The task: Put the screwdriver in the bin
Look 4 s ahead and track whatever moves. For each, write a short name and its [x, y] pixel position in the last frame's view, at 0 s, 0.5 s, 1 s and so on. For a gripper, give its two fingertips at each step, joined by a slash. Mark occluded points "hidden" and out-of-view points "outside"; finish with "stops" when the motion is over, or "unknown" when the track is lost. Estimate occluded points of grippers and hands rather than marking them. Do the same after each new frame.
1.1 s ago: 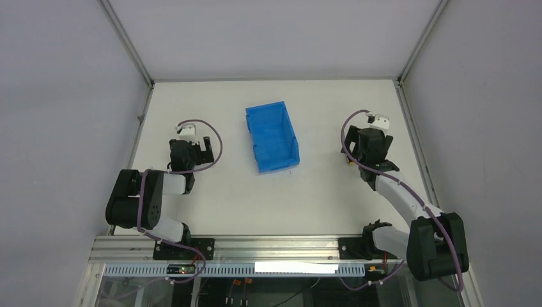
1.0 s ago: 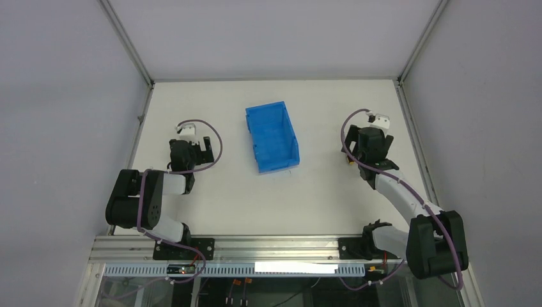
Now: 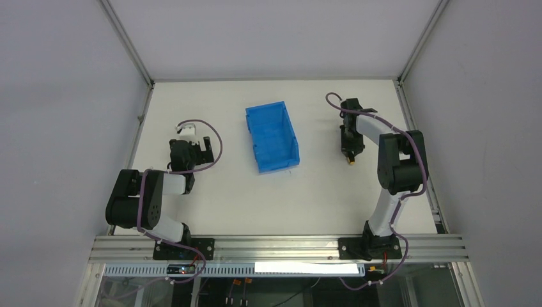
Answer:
black and yellow screwdriver: [348, 150] [344, 136] [336, 107] [311, 116] [291, 131] [271, 147] stops
right gripper: [344, 154]/[357, 153] [342, 142]/[350, 140] [334, 113]/[342, 112] [310, 123]/[318, 120] [291, 138]/[298, 134] [271, 153]/[278, 149] [293, 142]/[311, 141] [321, 129]/[352, 131] [341, 123]/[382, 129]

